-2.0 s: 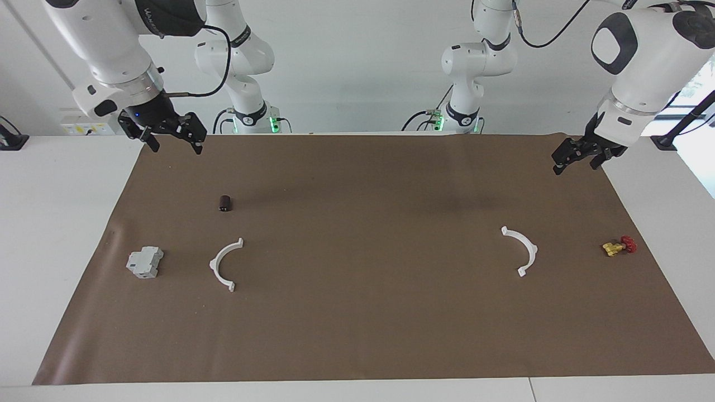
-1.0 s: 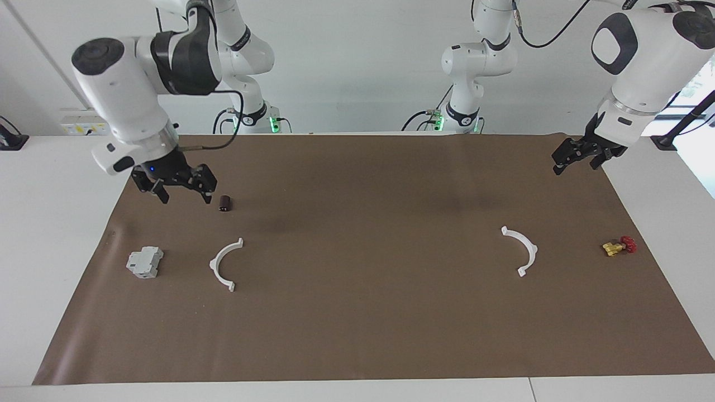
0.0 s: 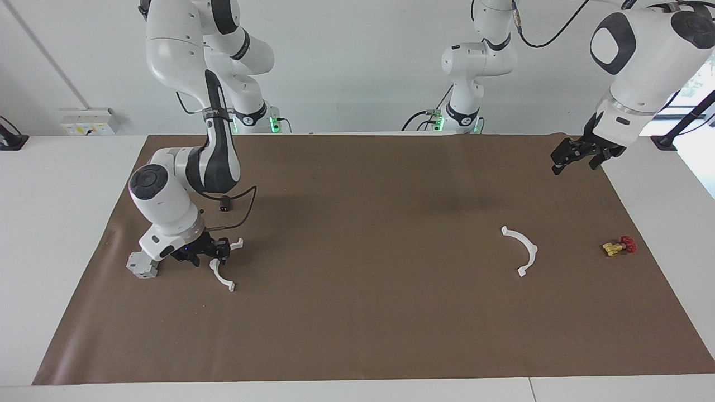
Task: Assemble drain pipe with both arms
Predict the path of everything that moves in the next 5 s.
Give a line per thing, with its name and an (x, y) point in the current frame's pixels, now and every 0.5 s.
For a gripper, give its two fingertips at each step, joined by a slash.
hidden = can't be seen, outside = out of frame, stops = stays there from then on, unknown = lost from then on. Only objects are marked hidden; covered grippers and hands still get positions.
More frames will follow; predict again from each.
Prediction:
white half-ring pipe clamp: (225, 265) (225, 265) (225, 265) (246, 258) (331, 242) (364, 240) (372, 243) (373, 246) stops
white half-ring pipe clamp: (523, 250) (523, 250) (523, 250) (523, 250) (522, 251) (523, 252) (527, 252) (529, 248) (481, 244) (435, 245) (408, 251)
robot's left gripper: (559, 171)/(593, 166) (556, 190)/(590, 184) (538, 235)/(569, 230) (524, 254)/(552, 249) (526, 253)/(541, 251) (533, 253)/(540, 252) (538, 254)/(544, 252) (540, 244)/(547, 243) (495, 244)/(502, 243) (439, 245)/(446, 243) (414, 255)/(420, 253)
robot's right gripper: (198, 265)/(222, 263) (202, 269)/(223, 268) (209, 268)/(221, 267) (237, 263)/(245, 262) (344, 240)/(351, 240) (349, 246)/(356, 245) (359, 249)/(365, 248) (361, 254)/(367, 253) (339, 252)/(369, 249) (267, 218)/(305, 218) (189, 159)/(230, 161)

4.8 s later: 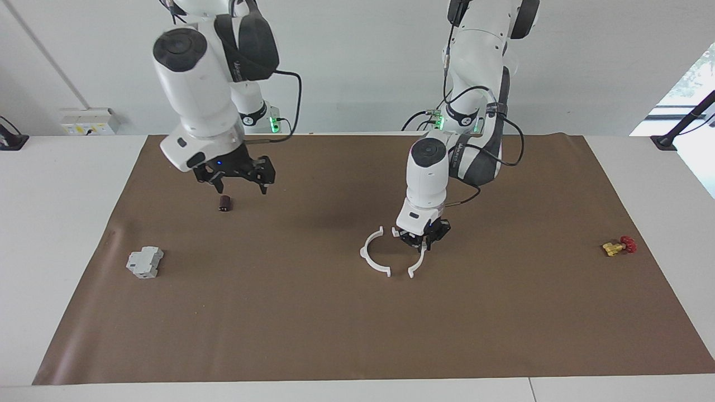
white half-ring pipe clamp: (412, 250) (403, 251) (402, 252) (401, 252) stops
robot's left gripper: (421, 251)/(427, 249) (411, 255)/(417, 253) (410, 255)/(416, 254) (409, 255)/(415, 254) (405, 250)/(411, 250) (403, 247)/(410, 246) (403, 247)/(409, 247) (403, 248)/(409, 247) (403, 248)/(409, 247) (403, 250)/(410, 249) (397, 251)/(414, 249)
robot's right gripper: (222, 189)/(262, 190) (174, 149)/(216, 149) (176, 150)/(215, 150) (172, 153)/(212, 153) (160, 154)/(199, 155) stops

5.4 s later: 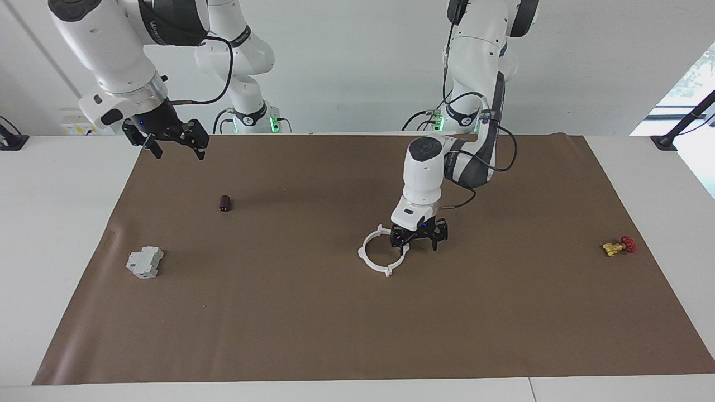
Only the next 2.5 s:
robot's left gripper: (403, 254)/(433, 250) (454, 238)/(485, 230) (514, 214)/(546, 209) (554, 180)/(589, 175) (565, 162)/(600, 158) (572, 162)/(606, 157)

